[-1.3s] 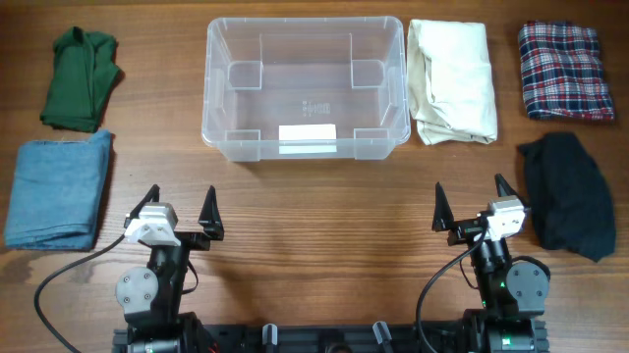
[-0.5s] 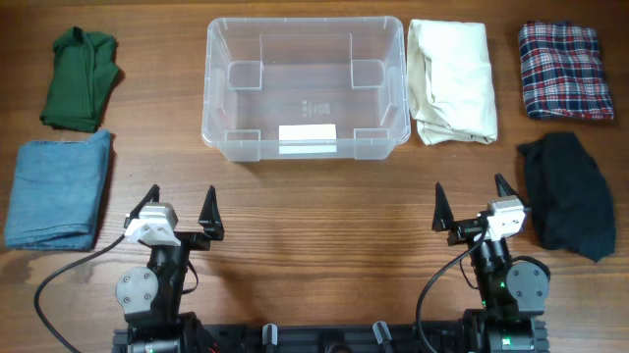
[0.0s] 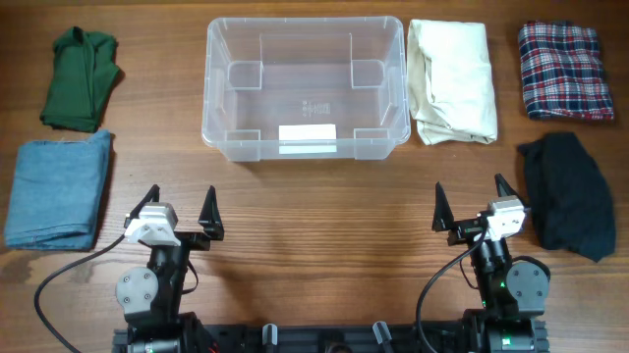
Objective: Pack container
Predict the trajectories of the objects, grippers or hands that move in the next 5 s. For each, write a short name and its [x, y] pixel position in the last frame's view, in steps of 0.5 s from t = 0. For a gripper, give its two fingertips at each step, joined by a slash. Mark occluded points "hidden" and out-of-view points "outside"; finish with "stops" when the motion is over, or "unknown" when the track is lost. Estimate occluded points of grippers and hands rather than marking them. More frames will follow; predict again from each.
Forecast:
cream folded cloth: [452, 81] [452, 81] [452, 81] [452, 81] [452, 81] [452, 81] [448, 80] [444, 79] [439, 78] [434, 78] [466, 66]
robot's right gripper: [440, 184]/[495, 175] [440, 184]/[494, 175] [427, 189]/[481, 167] [432, 90]/[484, 59] [478, 38]/[521, 23] [489, 70]/[521, 72] [482, 95]/[515, 101] [472, 99]/[503, 104] [445, 89]/[462, 90] [455, 89]/[456, 89] [477, 66]/[478, 66]

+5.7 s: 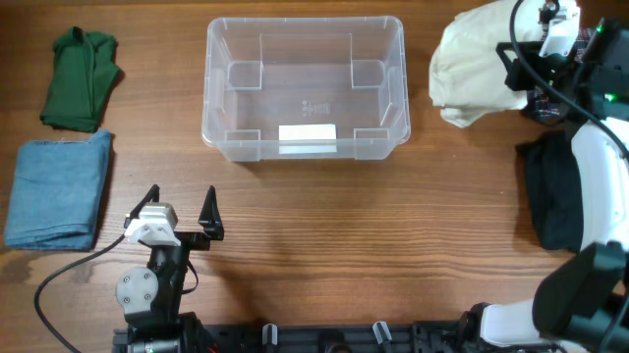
cream folded cloth: [486, 60] [405, 51] [339, 69] [317, 80] [314, 74] [323, 58] [325, 52] [323, 55] [310, 85] [306, 96] [306, 102]
robot's right gripper: [500, 44]/[502, 44] [424, 37]/[425, 36] [365, 62]/[366, 60] [347, 75]/[347, 73] [340, 57]/[340, 55] [343, 39]/[343, 38] [344, 28]/[345, 26] [339, 37]/[339, 36] [326, 59]/[326, 58] [334, 69]/[335, 68] [331, 83]/[332, 81]

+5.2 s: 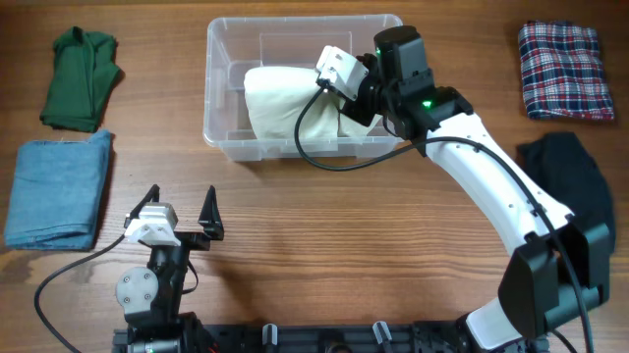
cream folded cloth: [306, 104] [307, 108] [308, 112] [309, 116] [309, 116] [309, 116] [310, 116] [314, 116] [312, 105] [315, 91] [317, 85]
robot's right gripper: [332, 84]/[333, 82] [335, 92]/[336, 90] [334, 96]/[334, 94] [333, 100]/[340, 82] [326, 107]/[345, 61] [324, 82]/[324, 82] [312, 103]/[312, 103] [304, 106]/[304, 106] [311, 87]/[311, 87] [322, 67]/[322, 67] [330, 53]/[330, 53]

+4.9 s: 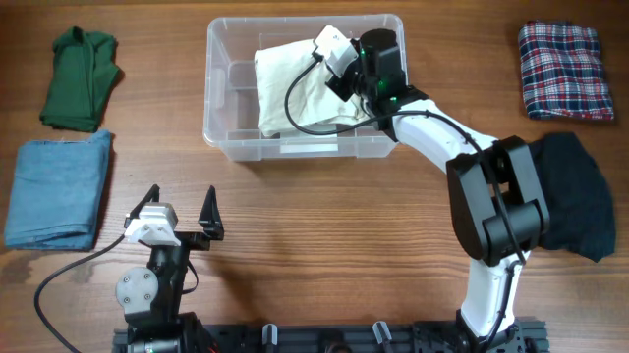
robot's right gripper: [326, 55]/[326, 54] [333, 55]/[333, 54] [335, 50]/[335, 49] [302, 51]/[303, 51] [272, 19]/[272, 18] [272, 46]/[272, 46] [279, 56]/[279, 56] [289, 58]/[289, 58] [323, 26]/[323, 26] [352, 30]/[352, 30] [348, 45]/[348, 45]

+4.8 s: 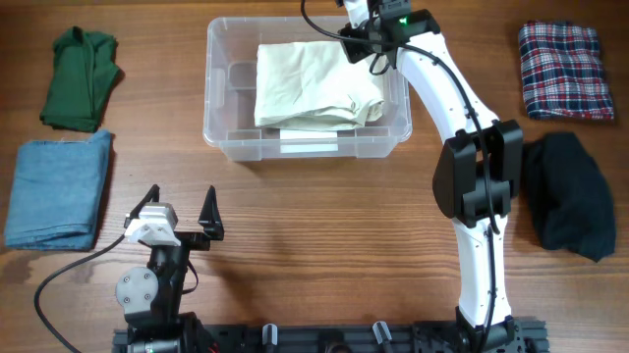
robot's right gripper: [348, 38]/[349, 38] [348, 54]/[348, 54] [351, 54]/[352, 53] [365, 17]/outside outside/[545, 11] [577, 26]/[604, 60] [605, 52]/[622, 92] [601, 74]/[615, 113] [621, 87]/outside [600, 91]/[616, 123] [595, 82]/[608, 110]

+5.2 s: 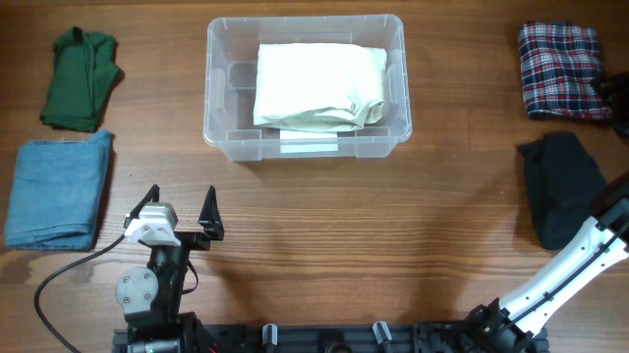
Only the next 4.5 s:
plaid folded cloth: [564, 72] [550, 60] [538, 53] [532, 52] [518, 47] [508, 42] [459, 41] [339, 60] [310, 58] [292, 65]
robot's right gripper: [594, 81]/[606, 107] [570, 76]/[578, 90] [565, 83]/[566, 84] [557, 69]/[558, 70] [543, 31]/[545, 32] [533, 21]/[535, 22] [465, 10]/[467, 9] [358, 40]/[359, 37] [325, 45]/[326, 43] [307, 52]/[308, 49]

